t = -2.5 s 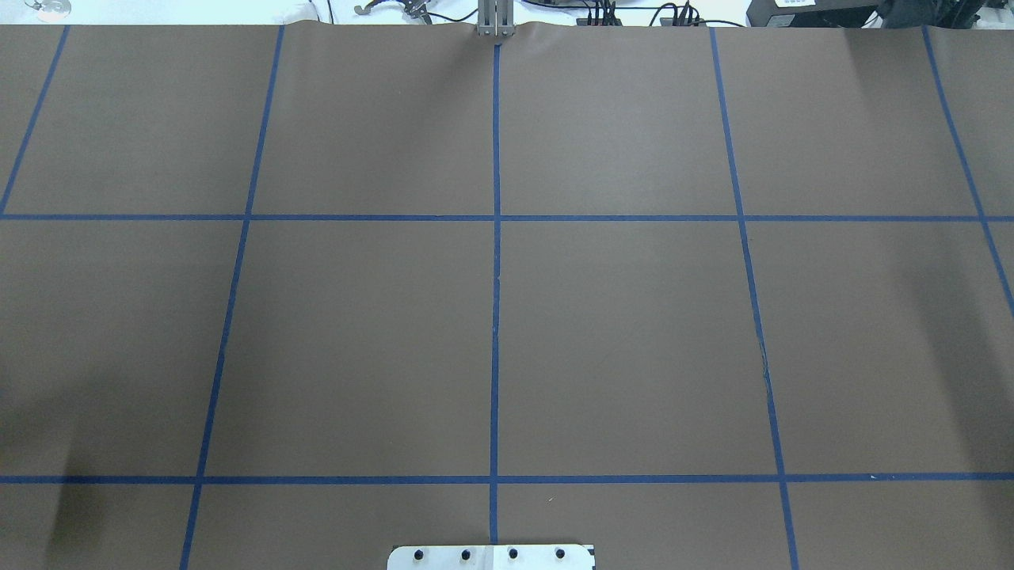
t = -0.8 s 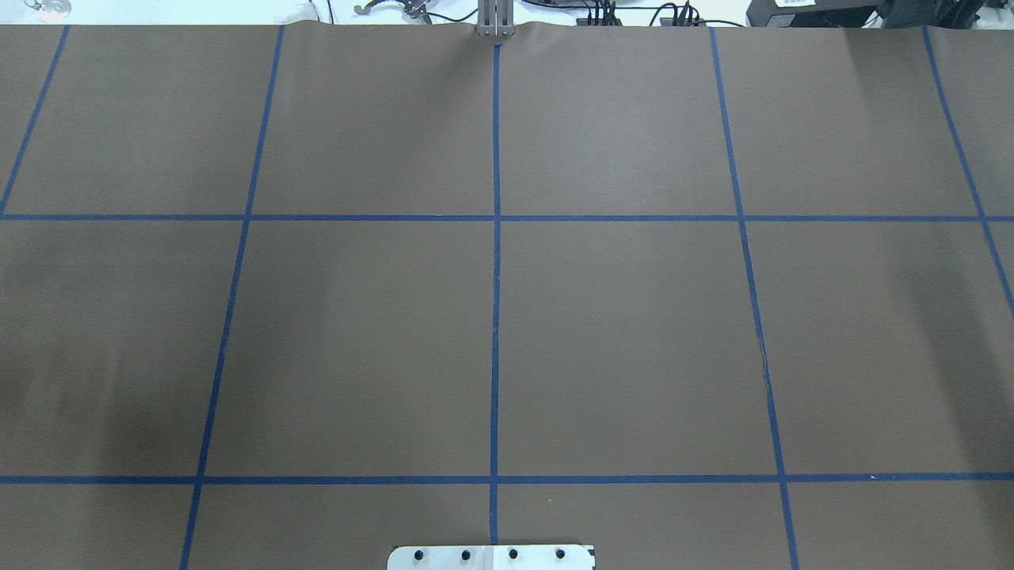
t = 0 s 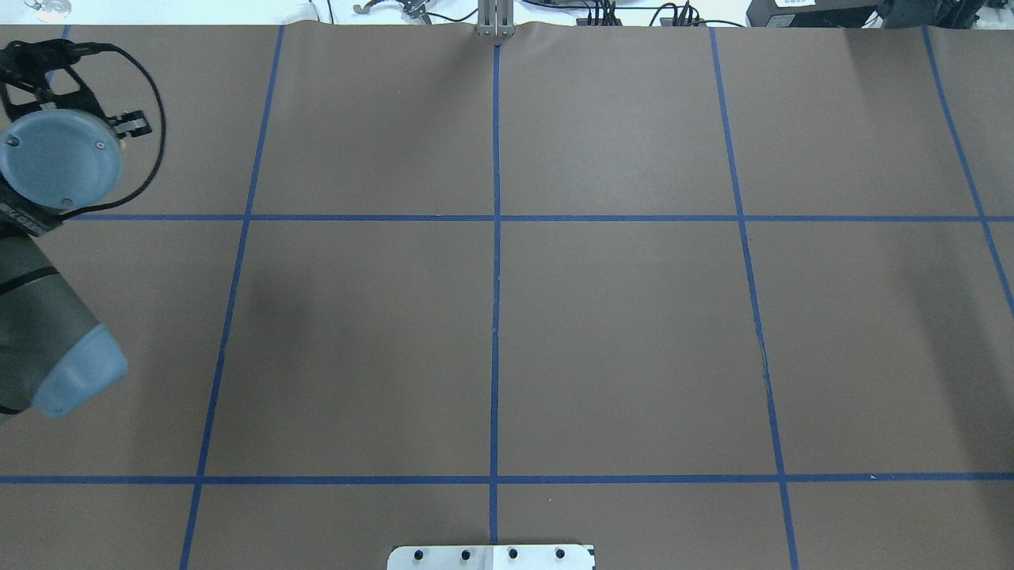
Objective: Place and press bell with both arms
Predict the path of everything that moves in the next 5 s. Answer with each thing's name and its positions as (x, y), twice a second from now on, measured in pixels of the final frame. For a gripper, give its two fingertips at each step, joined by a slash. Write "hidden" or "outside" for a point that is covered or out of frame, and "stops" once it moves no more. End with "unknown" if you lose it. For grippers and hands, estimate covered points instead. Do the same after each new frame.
light blue call bell: hidden (272, 168) (358, 217) (413, 257) (469, 266) (500, 268) (500, 270) (498, 271) (496, 272) hidden hidden
left gripper: (79, 136)/(120, 128) (251, 167)/(294, 165) (339, 212)/(382, 217) (396, 248)/(436, 259) (453, 255)/(491, 271) (485, 256)/(521, 275) (486, 257)/(521, 276) (483, 259)/(518, 278) (481, 257)/(522, 277) (480, 251)/(535, 272) (397, 212)/(453, 233)

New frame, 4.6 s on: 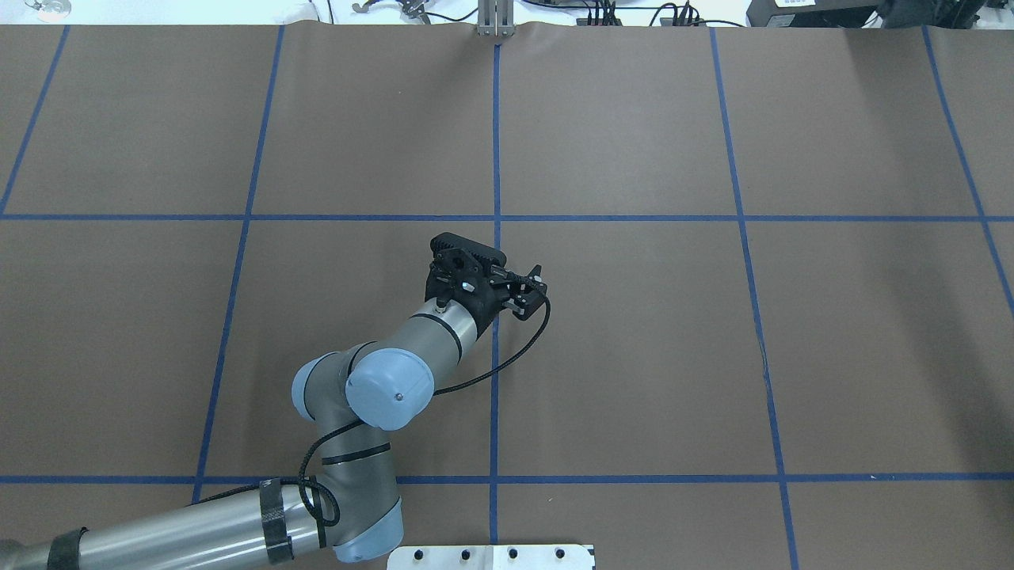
left gripper: (480, 249)/(539, 271) (362, 197)/(416, 218) (244, 145)/(294, 164) (126, 94)/(172, 111) outside outside outside outside outside outside outside
right gripper: outside outside outside (840, 150)/(909, 160) (748, 178)/(819, 187) (666, 221)/(737, 230) (588, 266)/(661, 278) (523, 281)/(595, 293) (479, 266)/(542, 277) (479, 264)/(504, 269) (485, 270)/(492, 272)

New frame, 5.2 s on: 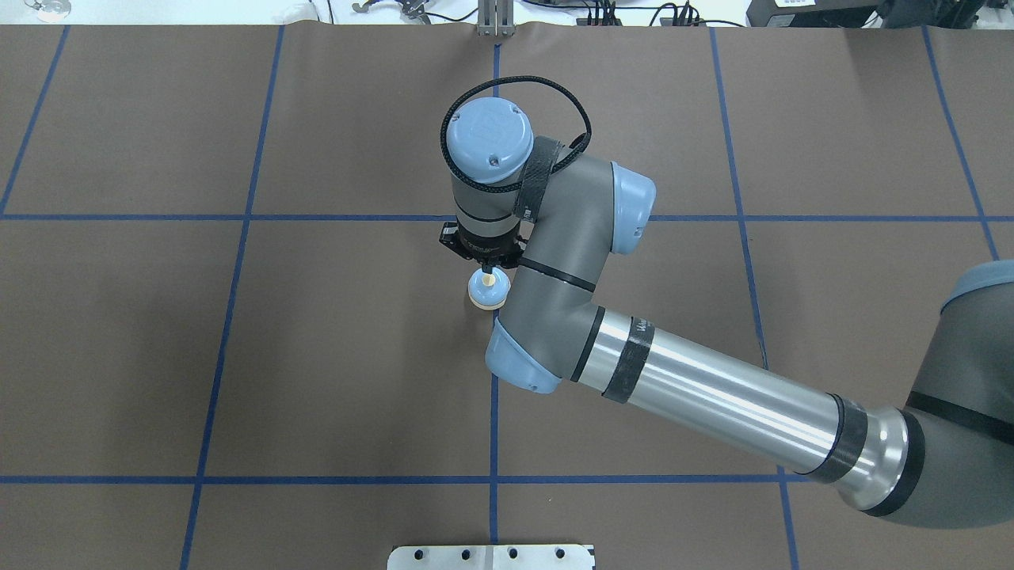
right gripper: (485, 272)/(491, 274) (486, 278)/(492, 280) (486, 281)/(492, 283) (480, 251)/(507, 254) (495, 217)/(562, 224) (646, 214)/(720, 211) (810, 207)/(881, 193) outside outside outside outside

